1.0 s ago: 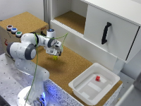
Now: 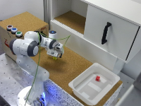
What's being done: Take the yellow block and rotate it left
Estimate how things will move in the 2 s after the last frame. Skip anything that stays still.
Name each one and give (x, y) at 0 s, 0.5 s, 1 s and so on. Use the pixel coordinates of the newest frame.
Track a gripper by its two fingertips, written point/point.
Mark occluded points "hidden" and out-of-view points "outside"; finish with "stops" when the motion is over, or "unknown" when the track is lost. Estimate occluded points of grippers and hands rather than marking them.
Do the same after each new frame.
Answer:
yellow block: (55, 58) (55, 56) (56, 55) (56, 56) (55, 58)
gripper: (58, 55)/(54, 54) (57, 53)/(55, 53) stops

